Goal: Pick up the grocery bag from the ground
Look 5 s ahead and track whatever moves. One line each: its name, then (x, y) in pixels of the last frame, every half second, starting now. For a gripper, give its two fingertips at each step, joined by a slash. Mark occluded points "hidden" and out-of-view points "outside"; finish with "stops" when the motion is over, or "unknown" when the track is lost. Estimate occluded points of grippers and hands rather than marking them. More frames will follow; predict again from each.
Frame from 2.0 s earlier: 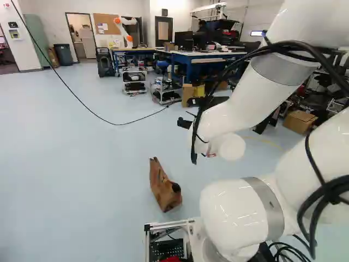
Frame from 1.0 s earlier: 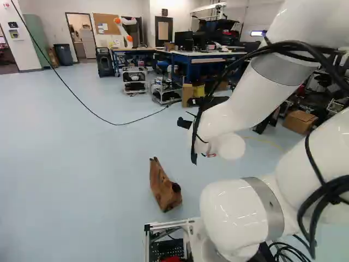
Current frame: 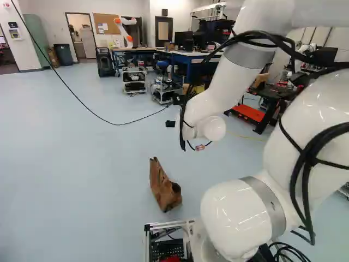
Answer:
robot's right gripper: (167, 123)/(189, 122) (162, 130)/(183, 128) (159, 133)/(180, 130) (158, 142)/(177, 138) (156, 152)/(175, 147) (154, 158)/(172, 153) (153, 161)/(170, 157) (152, 167)/(169, 162) (152, 174)/(168, 169) (152, 178)/(168, 173) (155, 178)/(165, 175)

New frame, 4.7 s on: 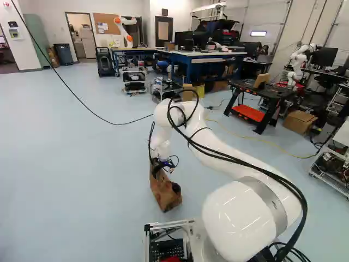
brown paper grocery bag: (165, 187) (165, 187) (165, 187) (164, 185) (162, 183) (161, 177) (160, 169) (158, 159) (156, 148) (155, 140) (156, 139)
robot's right gripper: (152, 178)/(168, 173) (158, 177)/(162, 176) (160, 177)/(160, 177) (159, 175)/(160, 174) (159, 170)/(160, 170) (158, 164)/(159, 164) (157, 157)/(157, 157) (155, 148)/(156, 148) (153, 138)/(154, 138) (153, 131)/(154, 131) (154, 131)/(155, 130)

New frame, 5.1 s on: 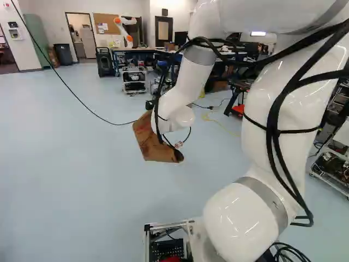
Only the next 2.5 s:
brown paper grocery bag: (156, 139) (165, 135) (175, 132) (185, 129) (189, 127) (190, 127)
robot's right gripper: (155, 130)/(155, 130) (161, 127)/(162, 126) (174, 122)/(174, 122) (184, 119)/(185, 119) (189, 119)/(190, 119) (189, 119)/(190, 119)

